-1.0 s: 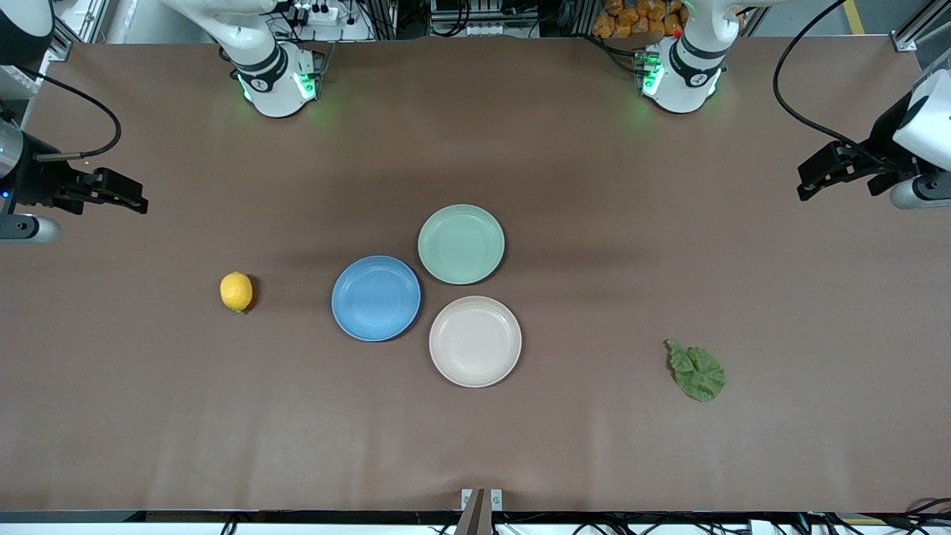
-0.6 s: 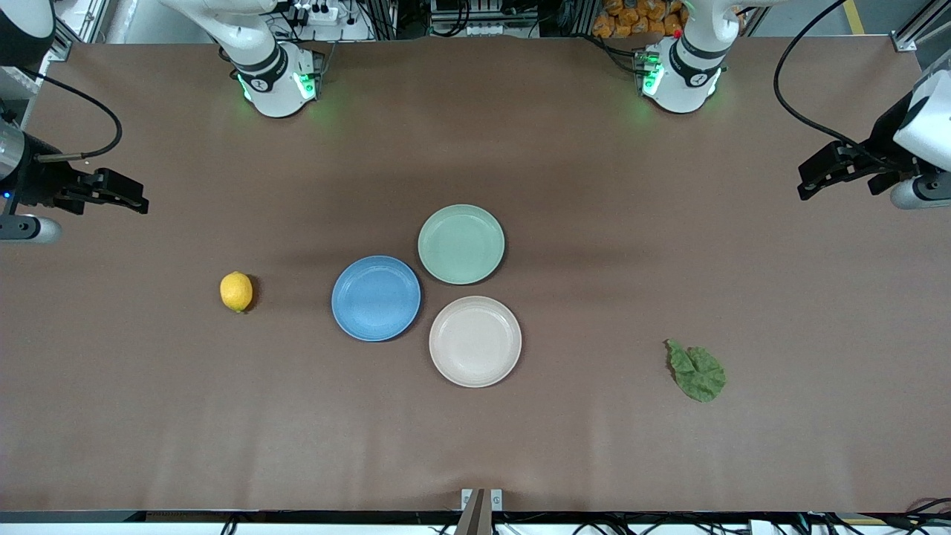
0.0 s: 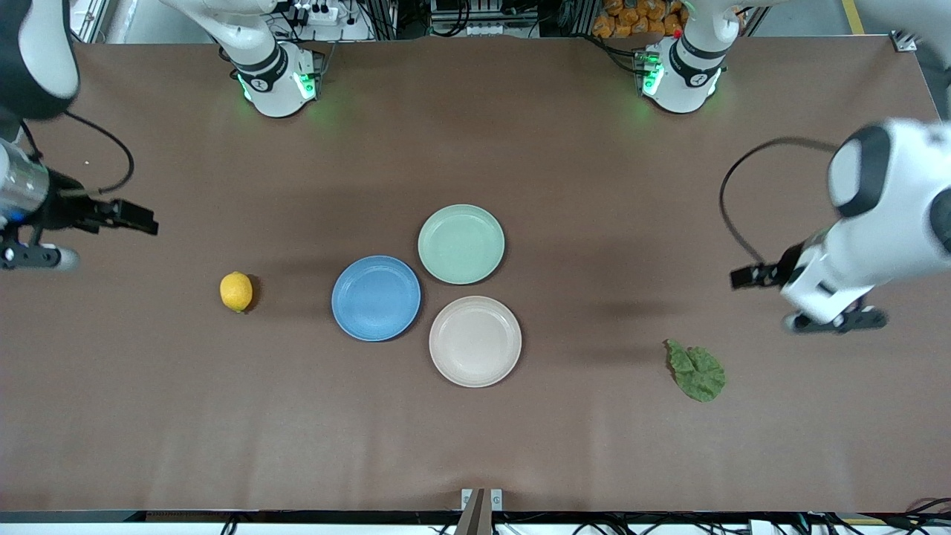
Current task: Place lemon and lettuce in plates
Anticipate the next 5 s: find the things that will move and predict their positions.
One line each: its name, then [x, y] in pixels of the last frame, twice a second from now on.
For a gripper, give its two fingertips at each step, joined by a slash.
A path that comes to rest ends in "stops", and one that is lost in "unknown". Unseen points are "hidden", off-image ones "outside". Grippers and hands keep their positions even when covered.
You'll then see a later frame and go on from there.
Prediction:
yellow lemon: [236, 291] [236, 291] [236, 291] [236, 291] [238, 291] [235, 295] [311, 297] [368, 301] [364, 309] stops
green lettuce leaf: [695, 370] [695, 370] [695, 370] [696, 369] [676, 367] [586, 343] [500, 335] stops
robot's left gripper: [736, 285]/[786, 281] [695, 343]/[737, 339] [672, 359]/[710, 355] [675, 360]/[700, 358] [680, 362]/[681, 362] [574, 333]/[576, 333] [487, 321]/[489, 321] [481, 328]/[482, 328] [489, 327]/[510, 325] [492, 317]/[537, 313] [627, 254]/[684, 249]
robot's right gripper: [101, 227]/[154, 229] [166, 272]/[207, 275] [194, 286]/[231, 290] [214, 291]/[249, 295] [227, 290]/[252, 292] [220, 296]/[244, 297] [298, 298]/[321, 303] [355, 302]/[377, 309] [346, 303]/[380, 314] [267, 298]/[306, 307] [131, 257]/[177, 265]

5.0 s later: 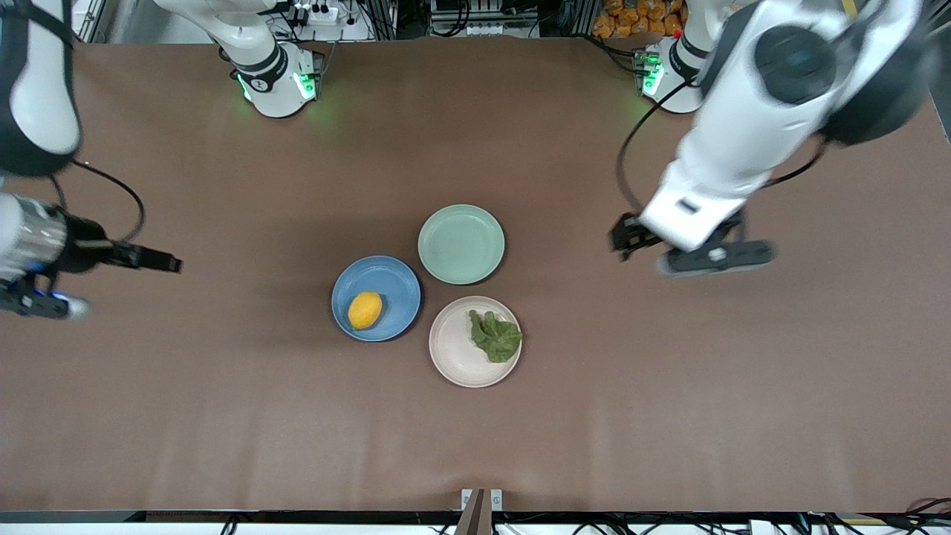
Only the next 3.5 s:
robot's left gripper: [623, 256]/[681, 250] [737, 194]/[803, 192] [777, 171]/[845, 166] [783, 174]/[848, 168] [777, 169]/[842, 163] [784, 165]/[848, 159] [784, 169]/[848, 162] [778, 172]/[840, 165]
robot's right gripper: [133, 259]/[179, 266] [67, 212]/[122, 216] [68, 211]/[128, 213] [74, 221]/[136, 220] [75, 221]/[137, 220] [76, 220]/[138, 219] stops

